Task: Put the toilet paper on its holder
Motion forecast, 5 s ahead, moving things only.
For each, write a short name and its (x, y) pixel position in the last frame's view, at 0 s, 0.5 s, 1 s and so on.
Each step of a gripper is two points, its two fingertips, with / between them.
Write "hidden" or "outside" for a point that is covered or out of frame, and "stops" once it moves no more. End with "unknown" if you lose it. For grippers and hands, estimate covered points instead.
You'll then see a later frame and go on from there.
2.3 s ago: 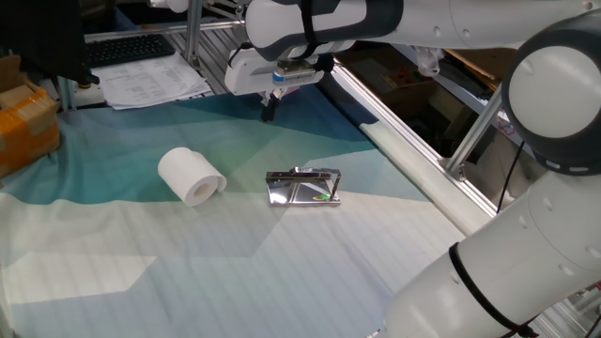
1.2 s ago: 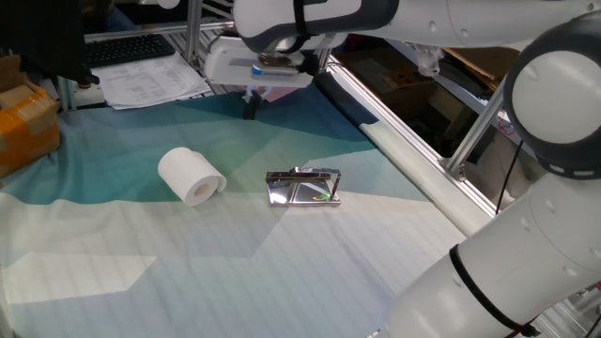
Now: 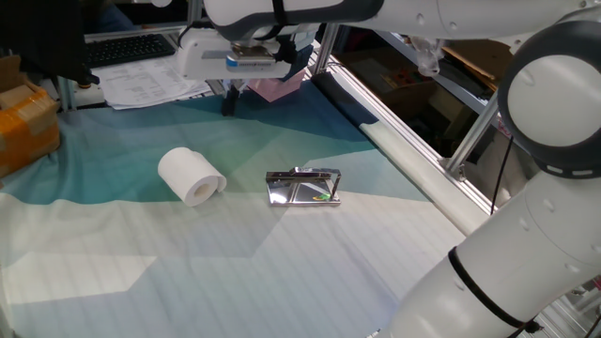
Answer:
gripper: (227, 114)/(227, 114) (227, 114)/(227, 114) (227, 114)/(227, 114) (227, 114)/(227, 114) (221, 110)/(221, 110) (200, 105)/(200, 105) (196, 116)/(196, 116) (197, 127)/(197, 127) stops

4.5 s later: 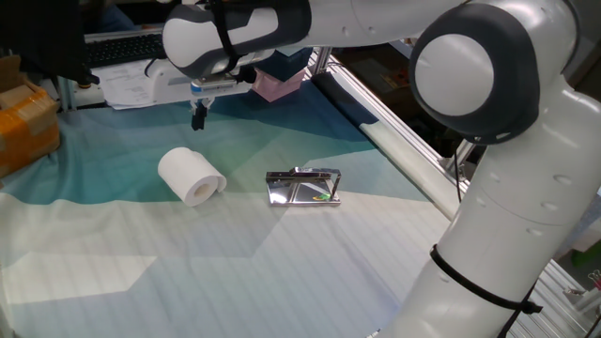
gripper: (197, 128)/(197, 128) (197, 128)/(197, 128) (197, 129)/(197, 129) (192, 135)/(192, 135) (187, 148)/(187, 148) (189, 158)/(189, 158) (192, 161)/(192, 161) stops

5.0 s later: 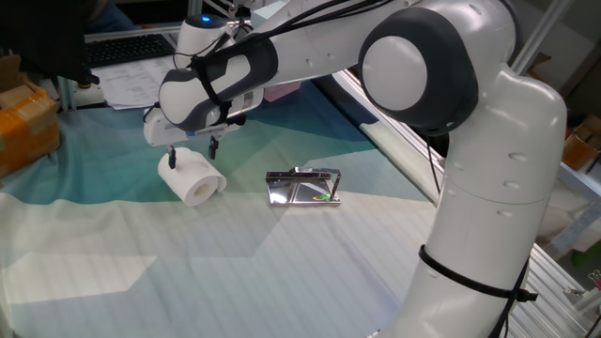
gripper: (195, 161)/(189, 163) (206, 158)/(172, 169) (201, 164)/(168, 176) (200, 166)/(168, 178) (199, 169)/(166, 181) (198, 170)/(165, 181) (198, 170)/(165, 181) (198, 170)/(165, 181) (194, 170)/(169, 177) (196, 162)/(169, 165) (197, 161)/(170, 160)

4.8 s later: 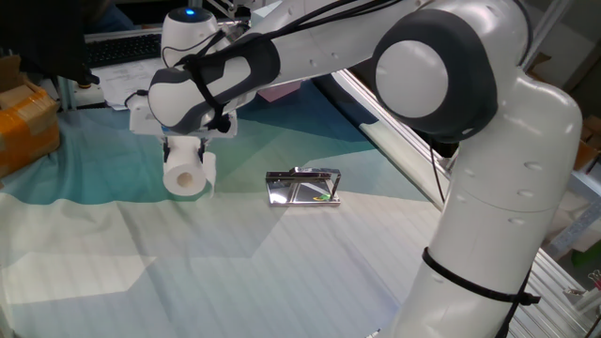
white toilet paper roll: (186, 166) (187, 167) (189, 168) (192, 172) (195, 175) (201, 178) (209, 180) (214, 181) stops
gripper: (197, 161)/(169, 161) (199, 162)/(171, 158) (202, 167)/(176, 160) (205, 172)/(181, 161) (207, 176)/(185, 163) (212, 180)/(192, 165) (218, 182)/(203, 165) (222, 183)/(208, 166) (221, 183)/(209, 166) (221, 185)/(210, 167) (223, 188)/(213, 170)

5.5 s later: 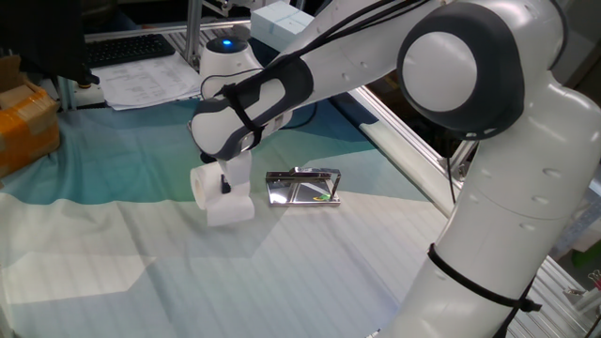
white toilet paper roll: (220, 186) (224, 183) (237, 179) (249, 179) (257, 179) (265, 179) (272, 178) stops
gripper: (225, 190)/(215, 171) (227, 186)/(219, 168) (239, 183)/(230, 165) (254, 182)/(244, 164) (261, 184)/(252, 166) (272, 183)/(264, 165) (276, 183)/(270, 164) stops

